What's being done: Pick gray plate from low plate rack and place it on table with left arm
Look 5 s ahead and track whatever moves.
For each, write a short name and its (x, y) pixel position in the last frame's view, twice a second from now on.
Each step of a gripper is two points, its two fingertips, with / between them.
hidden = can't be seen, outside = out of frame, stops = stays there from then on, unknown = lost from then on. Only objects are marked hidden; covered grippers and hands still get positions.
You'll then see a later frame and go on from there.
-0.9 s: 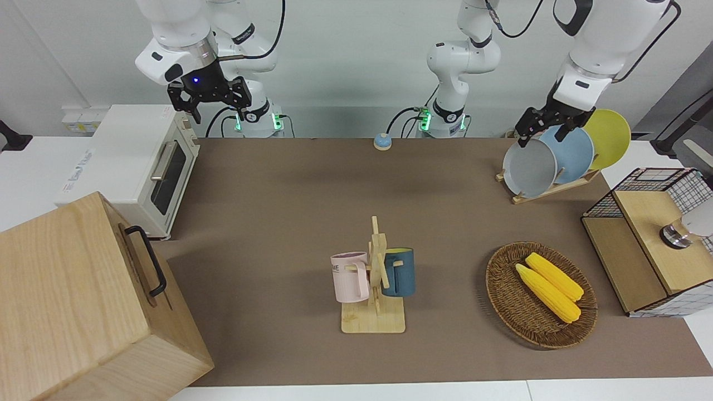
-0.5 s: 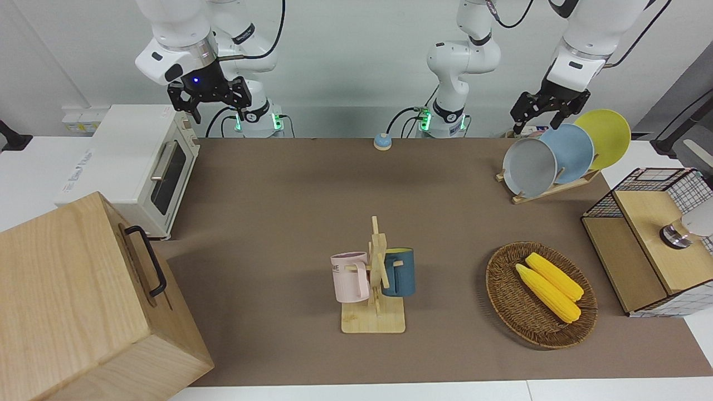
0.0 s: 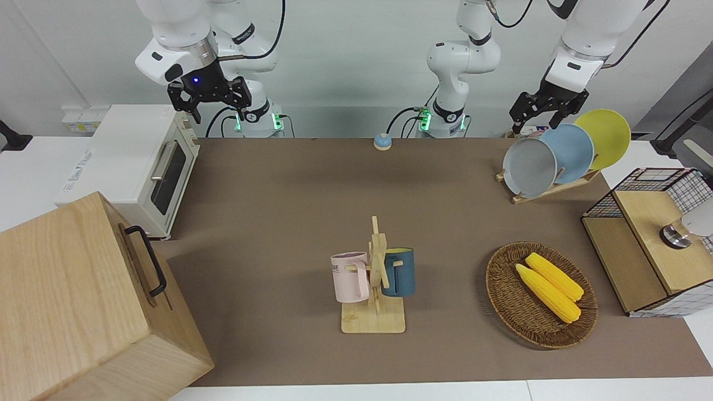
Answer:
gray plate: (529, 168) (529, 168) (529, 168) (529, 168) (529, 168) (530, 167) (535, 163) (531, 158) (494, 160) (464, 168) (448, 178)
right gripper: (515, 134)/(553, 129) (523, 139)/(561, 132) (535, 151)/(571, 144) (539, 157)/(571, 151) (536, 157)/(559, 155) (542, 153)/(549, 157) (548, 149)/(554, 153) (546, 142)/(552, 147) (514, 147)/(518, 152) (485, 157)/(488, 161) (468, 166)/(477, 169)

